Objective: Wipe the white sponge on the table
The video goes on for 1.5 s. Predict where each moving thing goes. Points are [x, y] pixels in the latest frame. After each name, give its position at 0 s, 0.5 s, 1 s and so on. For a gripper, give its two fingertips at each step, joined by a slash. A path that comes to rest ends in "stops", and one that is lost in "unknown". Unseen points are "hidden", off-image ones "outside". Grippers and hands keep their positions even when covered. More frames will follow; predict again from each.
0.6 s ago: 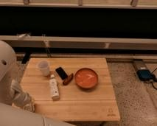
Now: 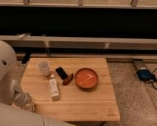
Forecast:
white sponge: [28, 109] [28, 109] [30, 108] [32, 107]
robot gripper: [34, 109]/[24, 110] [34, 109]/[24, 110] [35, 108]/[26, 110] [38, 107]/[28, 109]

